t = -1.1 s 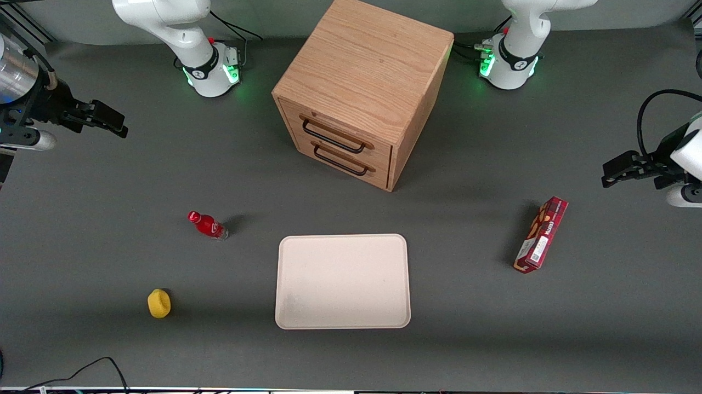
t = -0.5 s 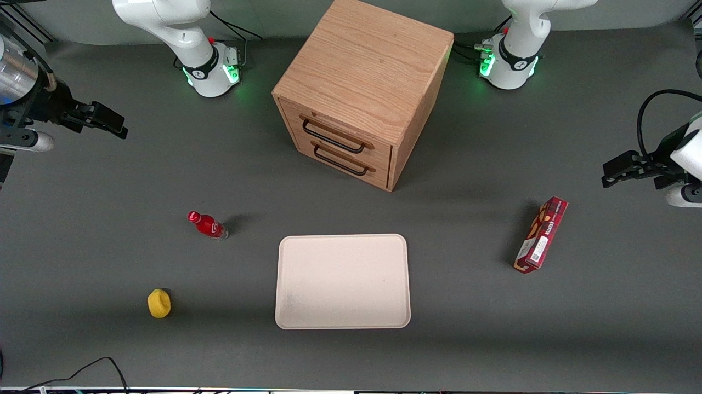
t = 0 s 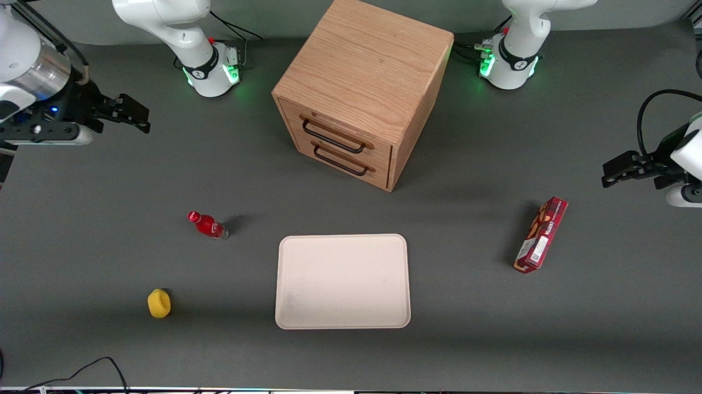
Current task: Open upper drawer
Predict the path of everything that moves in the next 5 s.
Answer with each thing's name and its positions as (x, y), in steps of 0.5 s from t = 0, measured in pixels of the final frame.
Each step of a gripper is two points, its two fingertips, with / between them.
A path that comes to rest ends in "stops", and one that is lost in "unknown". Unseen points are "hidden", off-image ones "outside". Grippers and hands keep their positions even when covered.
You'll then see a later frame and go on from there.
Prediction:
wooden upper drawer with black handle: (355, 97) (355, 97) (355, 97) (355, 97) (355, 97) (355, 97) (355, 97) (348, 110) (338, 128) (327, 148) (319, 163)
gripper: (104, 130)/(147, 129) (162, 133)/(200, 110) (251, 129)/(277, 97) (298, 170)/(319, 141) (319, 175)/(338, 147) (328, 168)/(345, 139) (328, 174)/(346, 145) (318, 188)/(336, 160) (298, 208)/(317, 180) (281, 227)/(300, 198) (267, 242)/(286, 214)

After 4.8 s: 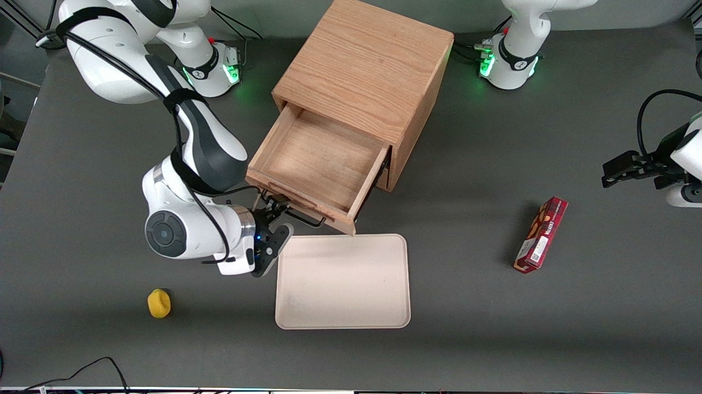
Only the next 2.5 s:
wooden upper drawer with black handle: (321, 159) (313, 173) stops
gripper: (271, 238)/(290, 209) (258, 254)/(277, 224) (257, 261)/(275, 232) (241, 248)/(261, 214) (189, 179)/(229, 156) (99, 135)/(145, 133)

